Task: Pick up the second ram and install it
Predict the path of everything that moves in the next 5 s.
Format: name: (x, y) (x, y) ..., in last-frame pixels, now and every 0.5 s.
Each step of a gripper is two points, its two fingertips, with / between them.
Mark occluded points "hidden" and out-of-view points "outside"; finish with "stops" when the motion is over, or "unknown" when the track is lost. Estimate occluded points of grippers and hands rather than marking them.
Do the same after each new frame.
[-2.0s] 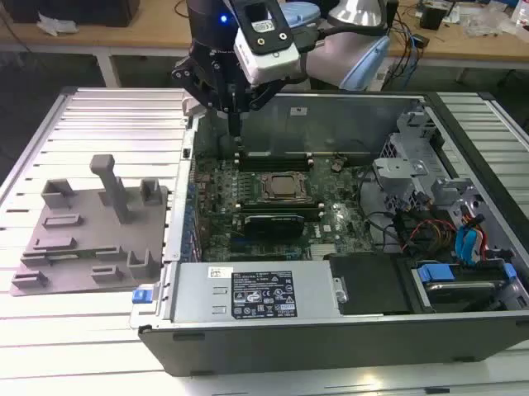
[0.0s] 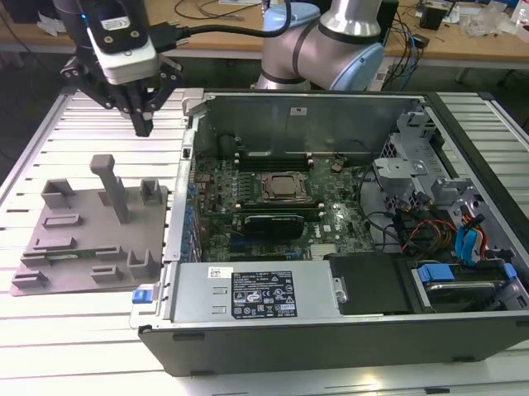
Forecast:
gripper: (149, 132)/(149, 132) (128, 133)/(128, 133) (106, 133)/(106, 133) (81, 133)/(81, 133) (64, 135)/(64, 135) (56, 146)/(56, 146) (50, 159)/(50, 159) (47, 165)/(47, 165) stops

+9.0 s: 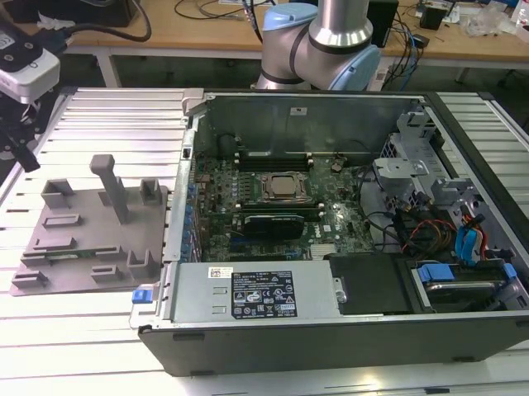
gripper: (42, 164)/(42, 164) (41, 164)/(41, 164) (40, 164)/(40, 164) (39, 165)/(39, 165) (37, 165)/(37, 165) (36, 166)/(36, 166) (35, 166)/(35, 166) (36, 165)/(35, 168) (40, 164)/(34, 175) (47, 177)/(41, 188) (51, 186)/(46, 196)

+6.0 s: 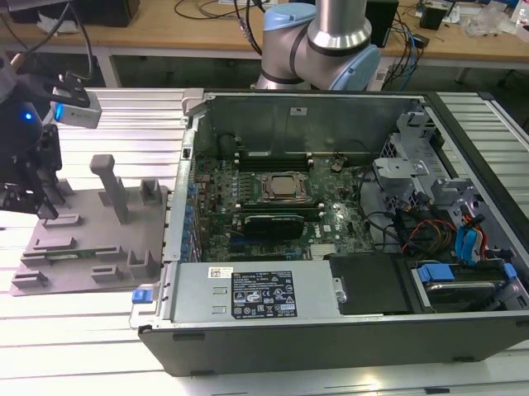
gripper: (60, 203)/(55, 213) (62, 207)/(58, 218) (65, 212)/(60, 223) (68, 219)/(64, 229) (71, 225)/(67, 235) (75, 233)/(71, 243) (78, 238)/(74, 248) (80, 242)/(77, 252) (82, 246)/(79, 256) stops

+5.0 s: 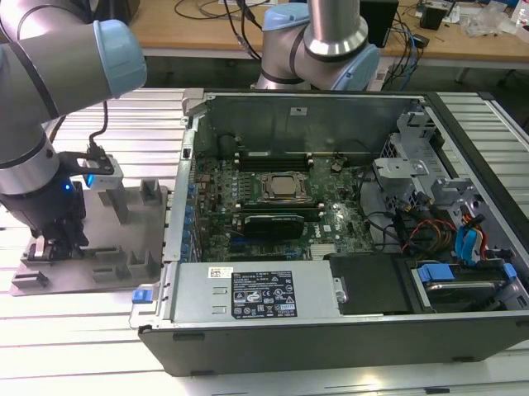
green RAM stick: (72, 255) (72, 254) (72, 254) (72, 253) (71, 252) (69, 250) (67, 246) (65, 243) (63, 240) (60, 236) (57, 232)
gripper: (79, 247)/(77, 257) (78, 249)/(76, 259) (78, 252)/(76, 257) (77, 254)/(77, 255) (77, 254)/(77, 255) (76, 251)/(76, 252) (72, 246)/(72, 246) (70, 242)/(70, 242) (69, 239)/(68, 239) (67, 236)/(67, 237) (64, 231)/(64, 232)

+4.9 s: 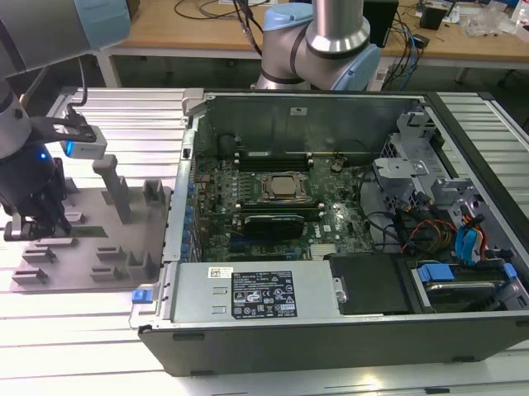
green RAM stick: (58, 233) (54, 228) (50, 223) (46, 217) (42, 211) (38, 205) (35, 201) (32, 197) (26, 187) (19, 174) (11, 161)
gripper: (65, 232)/(65, 233) (62, 227)/(62, 228) (60, 223)/(60, 224) (56, 216)/(56, 217) (51, 208)/(51, 209) (49, 203)/(48, 204) (46, 198)/(46, 199) (43, 194)/(43, 194) (40, 188)/(40, 189) (31, 171)/(31, 172) (20, 150)/(19, 151)

